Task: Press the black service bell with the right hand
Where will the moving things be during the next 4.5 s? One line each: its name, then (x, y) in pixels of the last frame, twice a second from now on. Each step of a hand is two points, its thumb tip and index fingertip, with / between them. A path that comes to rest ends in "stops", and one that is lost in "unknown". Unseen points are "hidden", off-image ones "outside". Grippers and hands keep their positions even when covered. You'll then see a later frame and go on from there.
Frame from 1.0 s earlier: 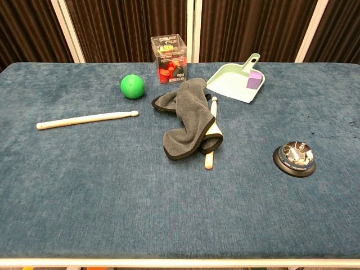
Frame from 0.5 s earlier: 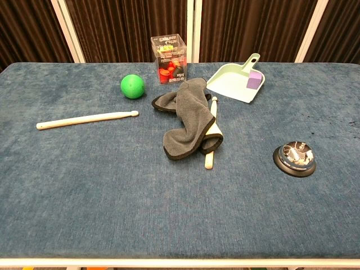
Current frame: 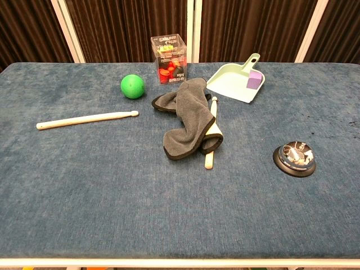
black and silver robot hand: outside (359, 134)/(338, 116) (353, 151)/(309, 134) (340, 158)/(298, 140) (340, 161)/(298, 142) (341, 158)/(299, 140) (341, 156)/(300, 139) (343, 159)/(301, 141) (358, 128)/(315, 110) outside

